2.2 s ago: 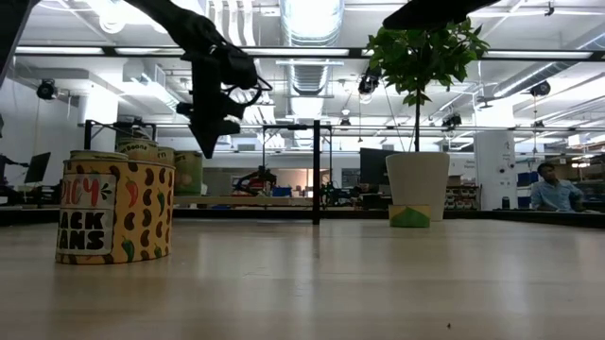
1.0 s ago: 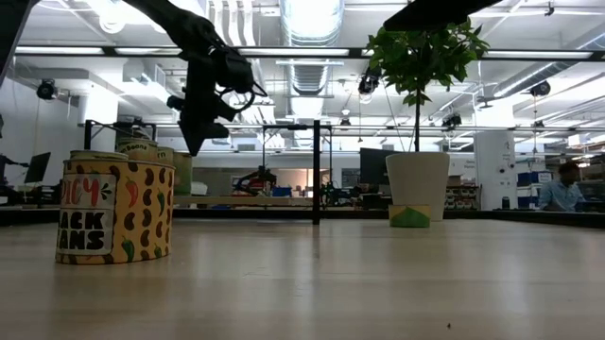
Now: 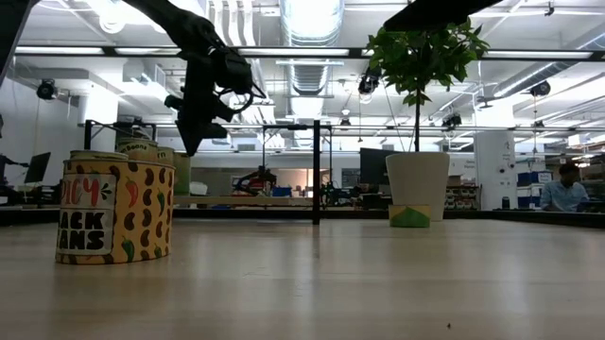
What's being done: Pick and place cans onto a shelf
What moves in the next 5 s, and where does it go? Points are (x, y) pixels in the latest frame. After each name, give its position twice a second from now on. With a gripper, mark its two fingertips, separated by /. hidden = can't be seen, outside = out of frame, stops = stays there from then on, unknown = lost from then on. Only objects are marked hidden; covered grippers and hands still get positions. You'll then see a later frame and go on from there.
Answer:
orange spicy black beans can: (115, 212) (115, 212) (115, 212) (115, 212) (115, 212) (115, 212) (115, 212) (115, 212) (115, 212) (115, 212) (119, 192)
robot's left gripper: (190, 153)/(190, 153) (207, 127)/(207, 127) (222, 26)/(222, 26) outside (81, 39)/(81, 39) (28, 26)/(28, 26) (68, 93)/(66, 89) (105, 132)/(112, 101) (110, 157)/(125, 130) (117, 166)/(136, 149) (117, 204)/(139, 192)
robot's right gripper: (386, 26)/(385, 26) (386, 26)/(385, 26) (385, 25)/(385, 26) (381, 15)/(381, 15) (379, 9)/(379, 9) (378, 4)/(377, 4) stops

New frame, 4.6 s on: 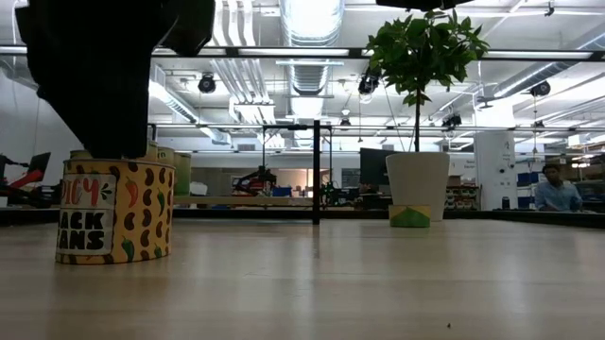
orange spicy black beans can: (115, 212) (120, 187) (125, 162) (243, 82) (252, 141) (246, 161) (248, 170) (252, 173) (251, 175) (249, 177) (247, 180)
robot's left gripper: (115, 172)/(134, 159) (117, 210)/(140, 198) (128, 164)/(143, 149) (237, 88)/(249, 73) (250, 134)/(256, 137) (241, 156)/(252, 155) (242, 167)/(255, 166) (248, 166)/(261, 165) (247, 168)/(261, 166) (240, 177)/(255, 176) (241, 176)/(257, 176)
robot's right gripper: outside outside outside outside (377, 1)/(376, 1) (378, 6)/(378, 6) (379, 10)/(379, 10) stops

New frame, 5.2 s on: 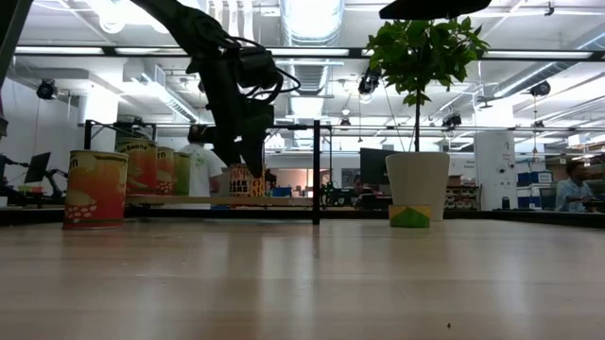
short green and yellow can: (409, 216) (409, 216) (409, 216) (409, 216) (409, 216) (409, 216) (409, 216) (409, 216) (409, 216) (402, 182) (373, 123)
robot's left gripper: (243, 175)/(258, 175) (249, 161)/(267, 159) (290, 59)/(301, 36) outside outside outside stops
robot's right gripper: (381, 14)/(380, 14) (381, 14)/(380, 14) (381, 14)/(380, 14) (379, 11)/(379, 12) (397, 94)/(397, 95) (402, 144)/(405, 146) (394, 172)/(421, 177) (401, 205)/(433, 203) (406, 208)/(431, 207) (402, 193)/(425, 195) (381, 107)/(401, 125)

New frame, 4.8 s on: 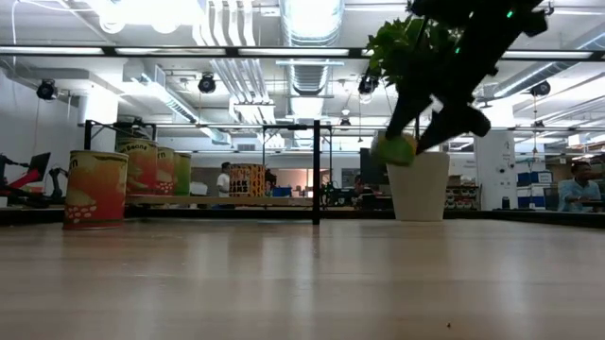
short green and yellow can: (394, 148) (342, 86) (278, 59) (234, 70) (205, 116) (194, 151) (190, 166) (195, 173) (201, 181) (205, 187) (205, 187)
robot's left gripper: outside outside outside outside outside outside outside outside outside outside (203, 33)/(214, 28)
robot's right gripper: (394, 139)/(415, 152) (348, 78)/(366, 96) (286, 54)/(304, 68) (242, 66)/(259, 76) (208, 109)/(224, 111) (202, 155)/(215, 150) (197, 163)/(211, 156) (200, 159)/(215, 151) (230, 75)/(239, 77) (279, 20)/(283, 25) outside/(331, 2)

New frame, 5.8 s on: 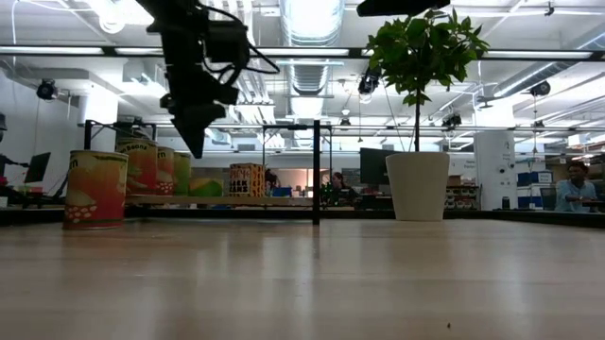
short green and yellow can: (205, 187) (205, 187) (204, 187) (201, 187) (196, 187) stops
robot's left gripper: (198, 156)/(198, 156) (204, 173)/(204, 173) (203, 178)/(203, 178) (196, 182)/(196, 182) (188, 181)/(188, 181) (205, 154)/(205, 154) (246, 151)/(246, 151) (239, 166)/(239, 166) (235, 166)/(235, 166) (248, 144)/(248, 144) (261, 55)/(261, 55)

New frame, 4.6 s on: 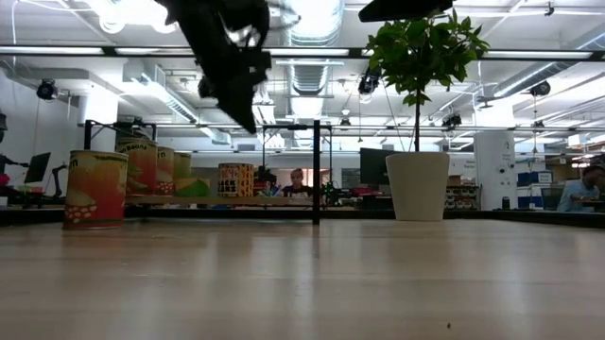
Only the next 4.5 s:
robot's left gripper: (254, 131)/(254, 131) (258, 27)/(258, 27) outside outside outside outside outside outside outside outside
robot's right gripper: (364, 18)/(363, 19) (366, 17)/(366, 19) (431, 15)/(430, 19) outside outside outside outside outside outside (320, 29)/(334, 63)

